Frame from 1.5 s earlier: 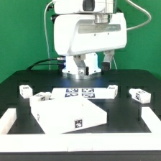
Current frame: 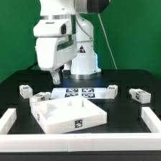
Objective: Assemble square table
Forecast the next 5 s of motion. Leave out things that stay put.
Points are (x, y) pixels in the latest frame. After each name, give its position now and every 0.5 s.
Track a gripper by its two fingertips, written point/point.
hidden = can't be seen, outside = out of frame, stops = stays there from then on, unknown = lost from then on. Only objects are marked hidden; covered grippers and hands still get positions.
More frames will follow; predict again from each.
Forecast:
white square tabletop: (68, 114) (68, 114) (68, 114) (68, 114) (69, 115) (68, 115) (85, 117) (113, 121) (119, 122) stops
gripper: (58, 83)/(66, 77) (62, 90)/(60, 85) (63, 97)/(54, 91) (67, 108)/(60, 102) (64, 108)/(61, 105) (62, 107)/(62, 106) (82, 108)/(82, 107) (114, 113)/(113, 113) (117, 113)/(117, 113) (119, 117)/(115, 109) (119, 118)/(115, 109)

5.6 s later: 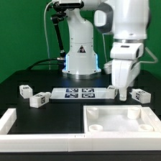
white table leg: (141, 96) (141, 96) (141, 96) (141, 96) (141, 96) (141, 96) (140, 96) (138, 96) (137, 89) (132, 81) (130, 75)
gripper: (125, 99)/(130, 92) (147, 92)/(160, 88) (146, 93)/(160, 89) (140, 91)/(153, 88) (140, 95)/(154, 93) (135, 97)/(151, 95) (134, 97)/(147, 96) (137, 97)/(144, 96) (137, 96)/(145, 95) (126, 80)/(135, 79) (129, 75)/(139, 75)

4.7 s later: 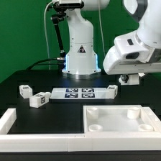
white table leg: (130, 79) (130, 72) (137, 79) (151, 84) (145, 93) (146, 104) (148, 109) (148, 112) (148, 114) stops
gripper: (127, 80)/(136, 79) (126, 71)/(136, 70) (129, 74)/(140, 74) (146, 78)/(158, 77) (144, 80)/(156, 79) (140, 97)/(152, 95) (142, 103)/(154, 102) (142, 109)/(153, 107) (139, 109)/(156, 107) (135, 110)/(160, 107) (134, 106)/(159, 102)

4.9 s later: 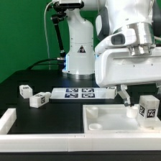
gripper: (133, 107)/(158, 104) (134, 109)/(160, 105) (134, 109)/(160, 104) (141, 107)/(154, 107) (140, 107)/(154, 109) (139, 107)/(150, 111) (144, 106)/(146, 110) (142, 105)/(160, 112) (136, 107)/outside (134, 110)/outside (142, 109)/(155, 111)

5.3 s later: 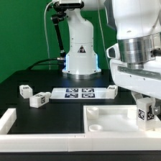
gripper: (144, 109)/(153, 113) (145, 109)/(153, 114) (141, 110)/outside (136, 113)/outside (141, 112)/(156, 112) (143, 110)/(154, 113) (148, 110)/(154, 114) (141, 110)/outside (134, 114)/outside (137, 116)/(160, 114) (140, 115)/(153, 116)

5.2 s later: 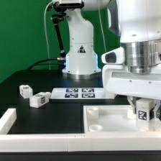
white square tabletop: (119, 122) (119, 122) (119, 120) (119, 121) (119, 122) (119, 122) (119, 122) (119, 122) (116, 121) stops
white table leg: (145, 116) (146, 116) (146, 115) (146, 115) (146, 116) (146, 116) (146, 116) (145, 116) (141, 116) (140, 116) (139, 116)
gripper: (141, 114)/(153, 116) (145, 114)/(151, 118) (148, 114)/(150, 119) (148, 112)/(150, 121) (147, 109)/(151, 121) (147, 106)/outside (137, 109)/outside (131, 114)/(157, 114) (135, 114)/(149, 115) (133, 114)/(146, 115) (131, 102)/(159, 103)

